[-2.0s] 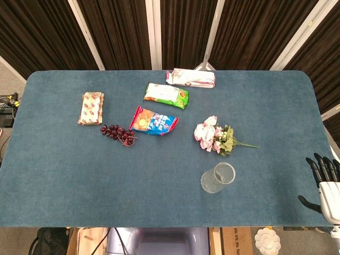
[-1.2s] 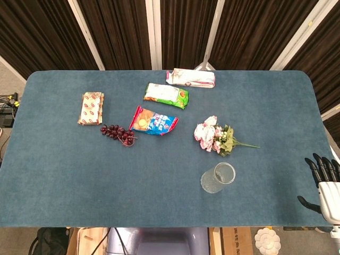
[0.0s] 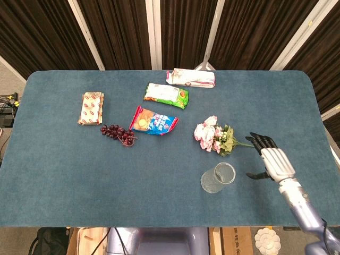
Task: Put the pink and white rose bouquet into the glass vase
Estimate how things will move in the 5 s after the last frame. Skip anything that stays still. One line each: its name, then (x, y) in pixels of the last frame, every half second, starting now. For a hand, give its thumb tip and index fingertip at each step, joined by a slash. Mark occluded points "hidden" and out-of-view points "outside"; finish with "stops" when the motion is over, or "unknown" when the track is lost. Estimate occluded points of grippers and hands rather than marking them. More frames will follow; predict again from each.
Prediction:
pink and white rose bouquet: (217, 137) (217, 137) (217, 137) (217, 137) (216, 138) (216, 140) (226, 130) (263, 104) (310, 84) (289, 87) (266, 91)
five-fingered robot hand: (246, 174)/(246, 138) (232, 161)/(231, 126) (222, 155)/(223, 124) (217, 152)/(219, 122) (215, 150)/(216, 126) (213, 149)/(216, 130) (222, 139)/(228, 121) (260, 117)/(266, 103) (300, 99)/(311, 89) (272, 100)/(286, 94) (250, 102)/(264, 97)

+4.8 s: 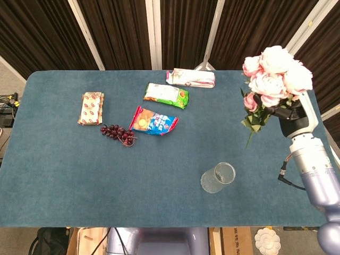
pink and white rose bouquet: (273, 85) (257, 100) (253, 110) (251, 120) (255, 130) (256, 136) (252, 140) (246, 146) (241, 150) (232, 156) (228, 161)
five-fingered robot hand: (256, 97)/(270, 91) (242, 109)/(254, 105) (238, 118)/(251, 114) (237, 126)/(250, 123) (241, 136)/(254, 133) (243, 141)/(255, 138) (238, 145)/(250, 142) (233, 151)/(244, 147) (229, 156)/(240, 151) (225, 166)/(232, 155) (229, 179)/(233, 158)

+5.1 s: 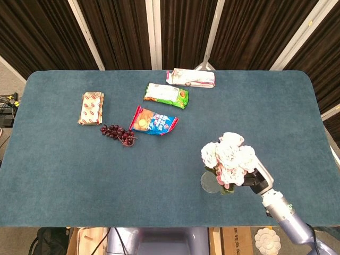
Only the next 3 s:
pink and white rose bouquet: (228, 161) (240, 168) (245, 172) stops
five-fingered robot hand: (231, 182)/(234, 158) (247, 191)/(250, 161) (259, 200)/(259, 160) (270, 205)/(264, 162) (283, 202)/(280, 165) (290, 198)/(290, 165) (291, 197)/(292, 164)

